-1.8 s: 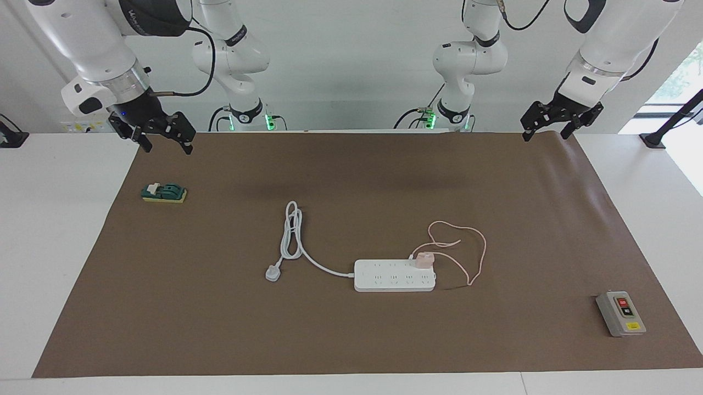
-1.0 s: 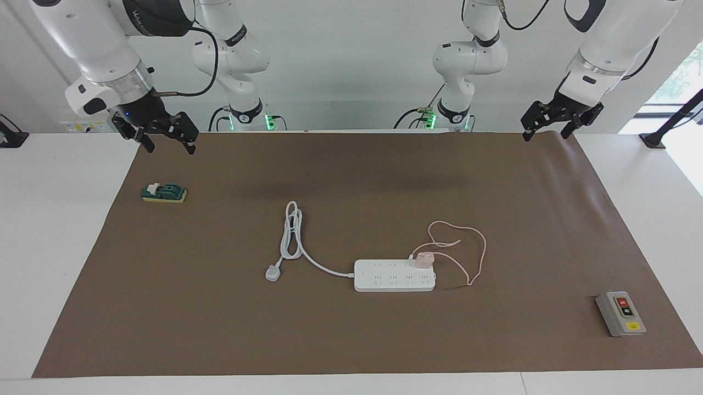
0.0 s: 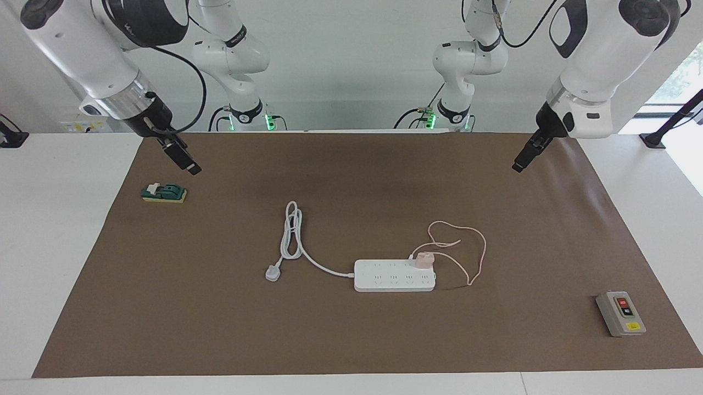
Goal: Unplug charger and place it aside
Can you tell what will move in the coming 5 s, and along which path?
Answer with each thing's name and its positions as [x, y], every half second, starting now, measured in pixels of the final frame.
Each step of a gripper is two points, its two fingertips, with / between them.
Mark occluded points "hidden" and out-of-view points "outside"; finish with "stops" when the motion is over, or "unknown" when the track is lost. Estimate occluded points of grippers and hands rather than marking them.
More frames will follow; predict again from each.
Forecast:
robot's left gripper: [496, 189]/[508, 164] [464, 227]/[465, 198] [444, 246]/[442, 217] [435, 262]/[433, 233] [435, 270]/[432, 240] [433, 274]/[430, 244] [428, 278]/[426, 250] [428, 277]/[426, 248] [428, 272]/[427, 248] [428, 267]/[427, 257] [427, 267]/[427, 257]
robot's right gripper: [214, 168]/[217, 196] [272, 194]/[267, 225] [304, 210]/[297, 242] [333, 225]/[330, 255] [331, 236]/[330, 264] [362, 233]/[361, 260] [360, 239]/[364, 266] [361, 247]/[365, 275] [358, 251]/[362, 279] [358, 255]/[362, 283] [358, 258]/[362, 285]

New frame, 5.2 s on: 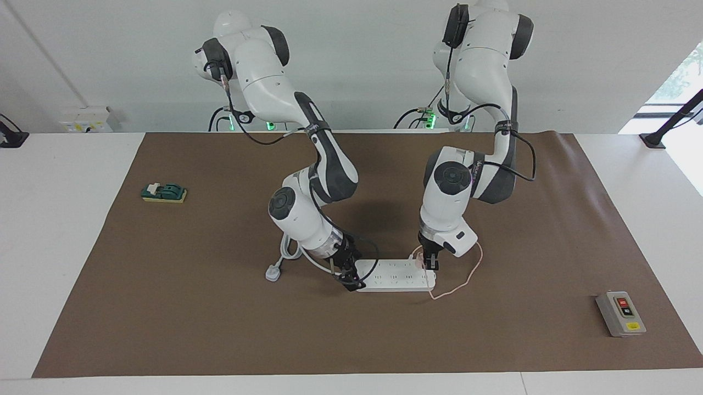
pink charger with cable: [424, 260] [424, 260] [424, 260] [424, 260] [424, 260] [441, 223] [461, 220] [483, 211] [475, 200] [467, 199] [476, 198]
robot's left gripper: [427, 267]/[427, 257] [427, 267]/[427, 257] [427, 267]/[427, 257] [427, 267]/[427, 257] [427, 266]/[427, 256] [445, 230]/[446, 220] [462, 225]/[467, 217] [481, 214]/[489, 209] [469, 202]/[478, 201] [460, 200]/[469, 199] [467, 199]/[477, 199]
robot's right gripper: [358, 258]/[362, 286] [359, 261]/[363, 288] [359, 262]/[363, 288] [359, 262]/[362, 288] [359, 262]/[362, 288] [359, 263]/[361, 288] [359, 263]/[361, 288] [353, 264]/[356, 292] [317, 268]/[321, 297] [249, 259]/[261, 285] [193, 242]/[213, 264]

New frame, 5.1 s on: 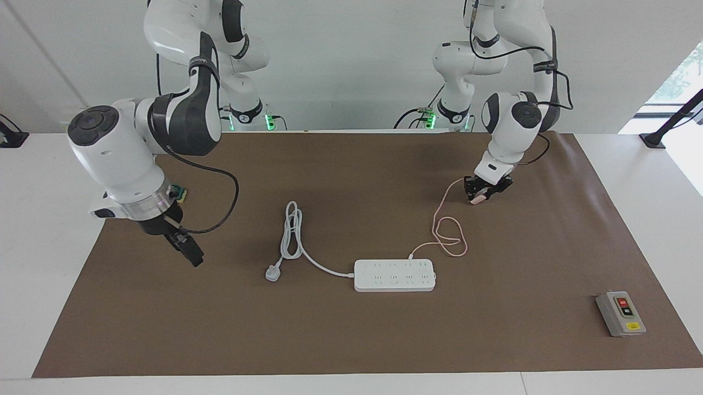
robot's left gripper: [471, 199]/[485, 198] [496, 190]/[524, 188] [526, 172]/[556, 168] [543, 146]/[574, 139] [546, 140]/[578, 134] [532, 141]/[565, 137] [523, 141]/[558, 140] stops
robot's right gripper: [177, 241]/[199, 262] [160, 223]/[186, 242] [145, 170]/[173, 188] [131, 138]/[160, 153] [130, 122]/[160, 137] [138, 121]/[168, 135] [137, 125]/[166, 139] [136, 124]/[165, 138] [127, 131]/[162, 137] [118, 137]/[156, 140] [120, 136]/[158, 138]

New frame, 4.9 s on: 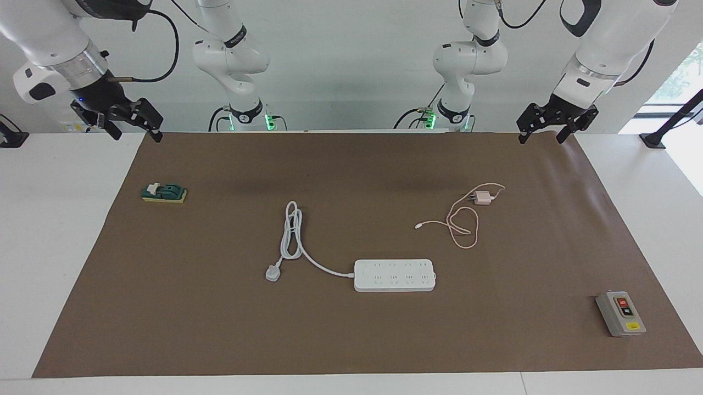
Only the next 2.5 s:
robot's right gripper: [120, 136]/[158, 138] [117, 134]/[156, 137] [118, 136]/[158, 140] [125, 146]/[164, 149] [124, 145]/[163, 148] [131, 155]/[170, 157]

